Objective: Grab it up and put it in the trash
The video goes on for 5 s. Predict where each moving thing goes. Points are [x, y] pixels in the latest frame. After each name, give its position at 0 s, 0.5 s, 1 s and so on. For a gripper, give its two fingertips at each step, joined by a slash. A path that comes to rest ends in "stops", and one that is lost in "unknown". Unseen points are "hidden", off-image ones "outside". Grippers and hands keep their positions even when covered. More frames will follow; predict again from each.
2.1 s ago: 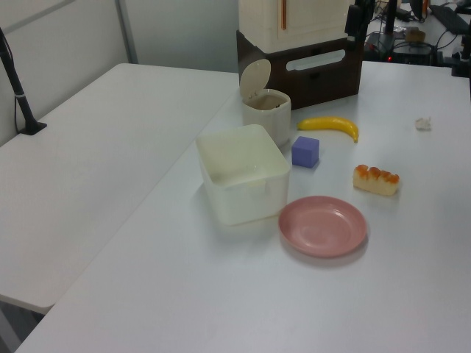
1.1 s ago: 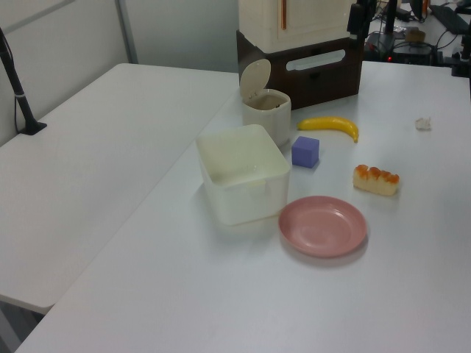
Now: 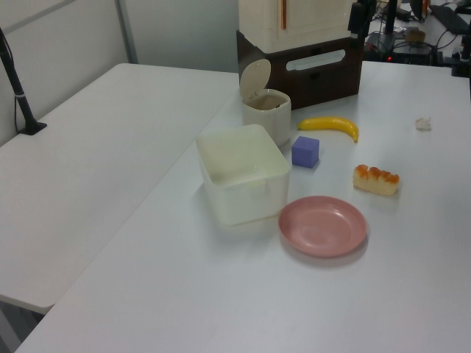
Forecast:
gripper: [362, 37]/[353, 48] [362, 37]/[353, 48] [365, 39]/[356, 50] [369, 40]/[360, 50] [386, 58]/[376, 68] [414, 75]/[399, 83] [431, 77]/[412, 83] [435, 88]/[414, 94] [433, 97]/[414, 106] [434, 106]/[415, 115] [435, 109]/[418, 120]

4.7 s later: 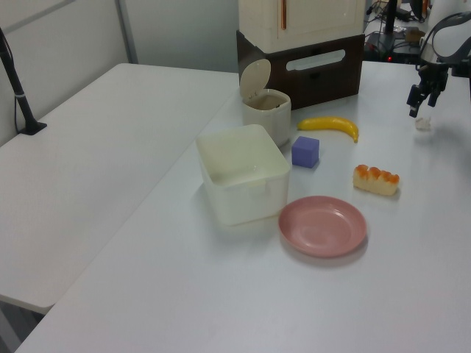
crumpled white paper ball: [423, 124] [423, 124] [422, 123] [416, 115] [382, 77] [339, 52] [303, 62] [284, 78] [271, 90] [269, 92] hidden
gripper: [432, 106]/[414, 116] [435, 114]/[419, 125] [429, 123]/[419, 130] [422, 120]/[419, 122] [381, 84]/[379, 85] [345, 52]/[342, 52] [303, 69]/[299, 69] [286, 80]/[282, 81] [273, 94]/[270, 94] [273, 94]/[264, 94] [279, 89]/[257, 93]

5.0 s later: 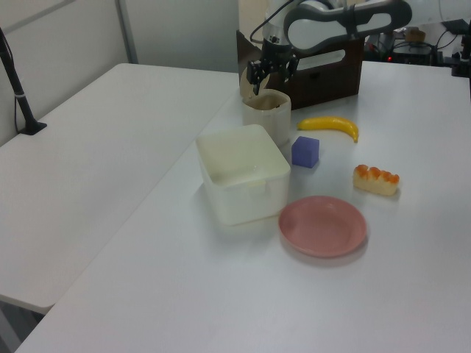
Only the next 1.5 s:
gripper: [279, 89]/[257, 93] [308, 64]/[290, 74] [341, 36]/[329, 48] [367, 15]/[357, 25]

